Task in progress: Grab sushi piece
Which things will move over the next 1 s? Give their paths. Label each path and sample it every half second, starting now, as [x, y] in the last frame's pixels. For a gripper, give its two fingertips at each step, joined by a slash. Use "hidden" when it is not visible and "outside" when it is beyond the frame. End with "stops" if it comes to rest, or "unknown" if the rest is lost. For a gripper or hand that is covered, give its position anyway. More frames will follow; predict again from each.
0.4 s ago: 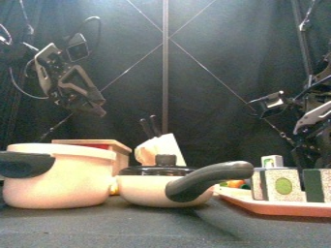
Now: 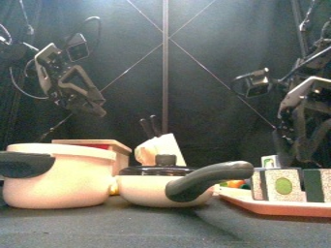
right gripper: [285, 169]/[304, 165] [263, 167]/[283, 159] [258, 184]/[279, 180]

